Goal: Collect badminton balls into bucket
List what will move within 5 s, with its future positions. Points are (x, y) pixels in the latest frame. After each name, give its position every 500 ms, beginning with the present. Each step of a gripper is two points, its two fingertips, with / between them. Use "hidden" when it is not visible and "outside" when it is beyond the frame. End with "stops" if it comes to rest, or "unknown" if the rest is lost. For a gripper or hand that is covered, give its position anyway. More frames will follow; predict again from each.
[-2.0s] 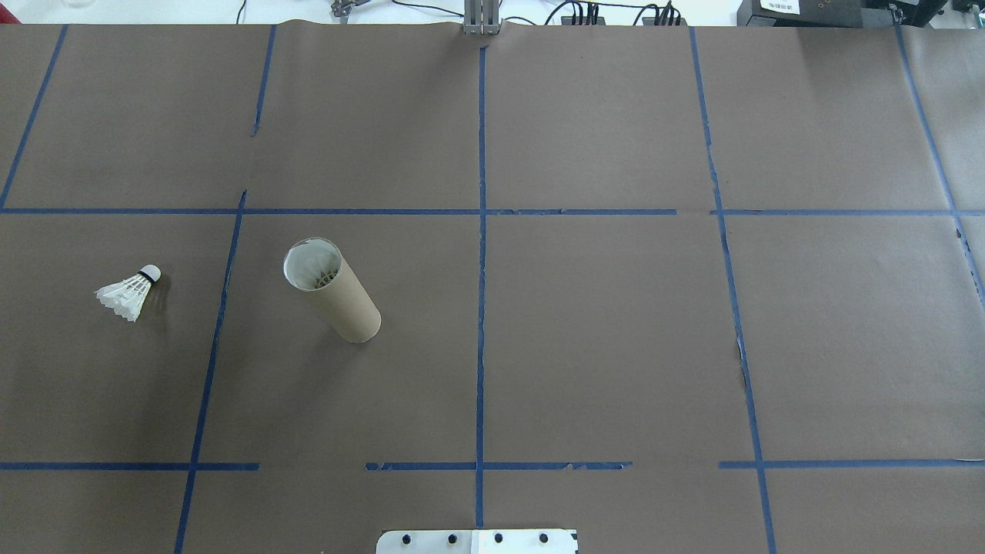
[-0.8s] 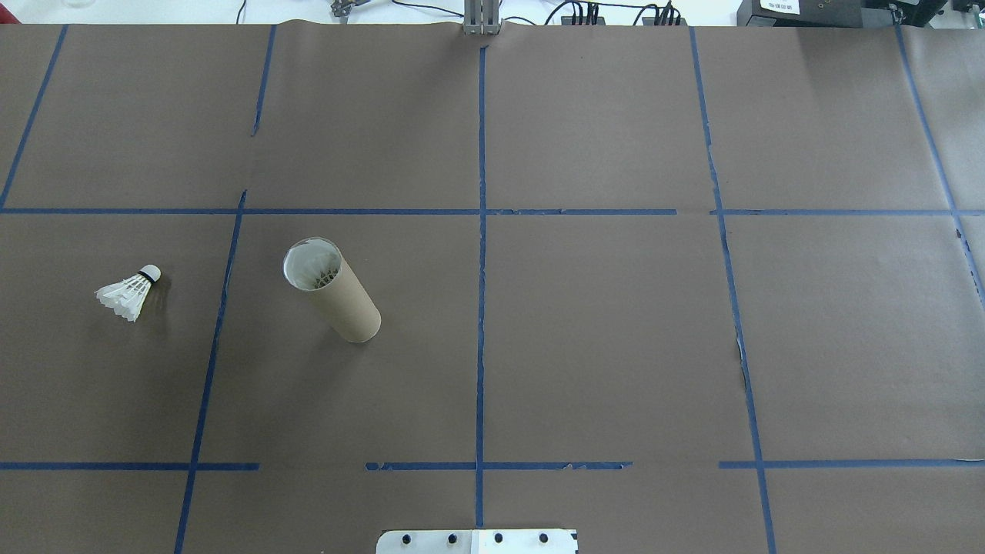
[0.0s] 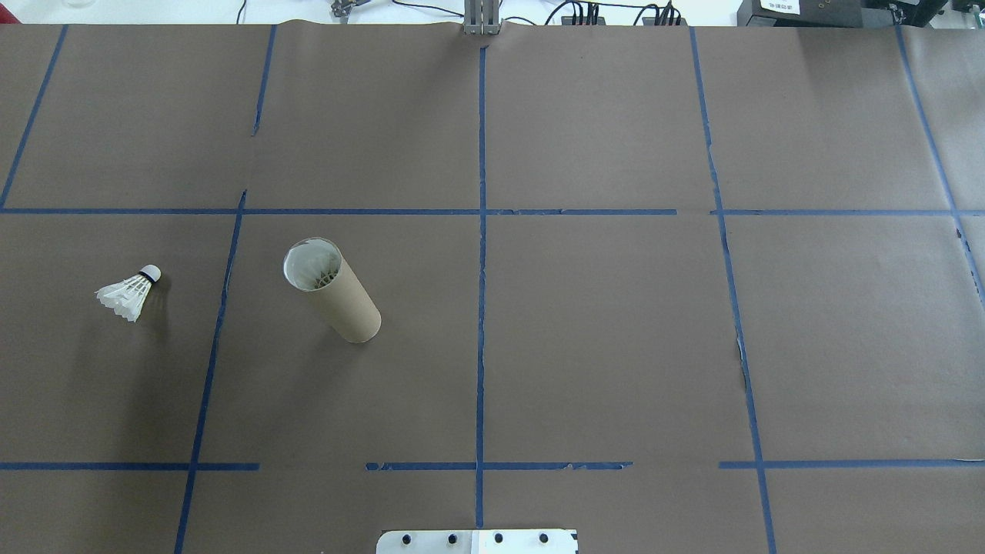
white feather shuttlecock: (128, 294) (128, 294) (128, 294) (128, 294) (129, 292) (131, 292) (139, 300) (136, 303) (119, 299) (122, 239) (145, 207)
black two-finger gripper: outside (17, 225)/(0, 279) (73, 254)/(54, 306) (104, 264)/(91, 316) (120, 272)/(109, 305) (127, 279)/(120, 290) (137, 287)/(133, 292) (139, 289)/(136, 294) (128, 285)/(125, 291) (139, 229)/(133, 232) (172, 200)/(162, 199)

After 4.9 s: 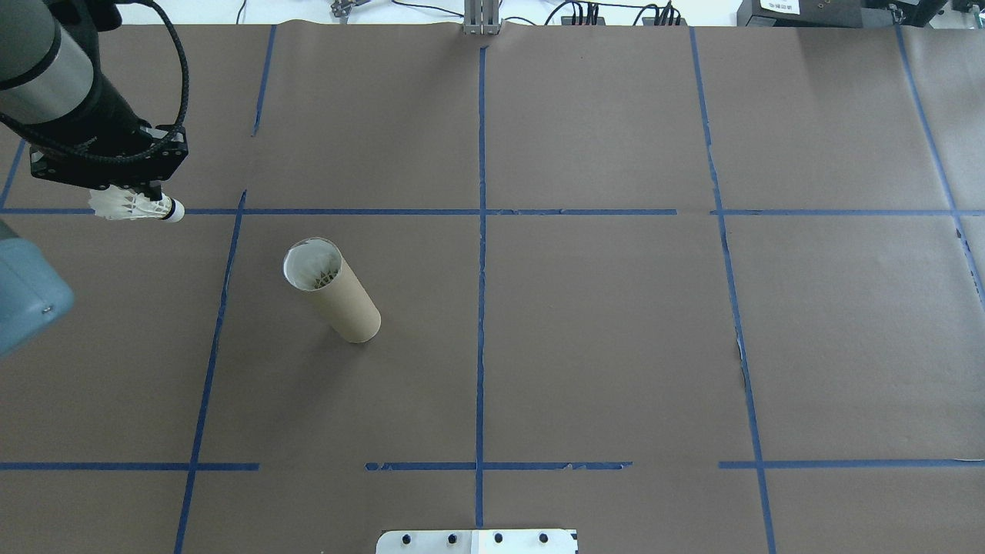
white feather shuttlecock: (134, 205) (190, 216) (228, 223) hidden hidden (314, 265) stops
black two-finger gripper: (160, 197)/(151, 197) (219, 210)/(209, 209) (280, 223)/(269, 221) (319, 235)/(308, 234) (334, 242)/(300, 240) (347, 233)/(260, 228) (290, 172)/(194, 168) (132, 118)/(46, 120) outside outside outside

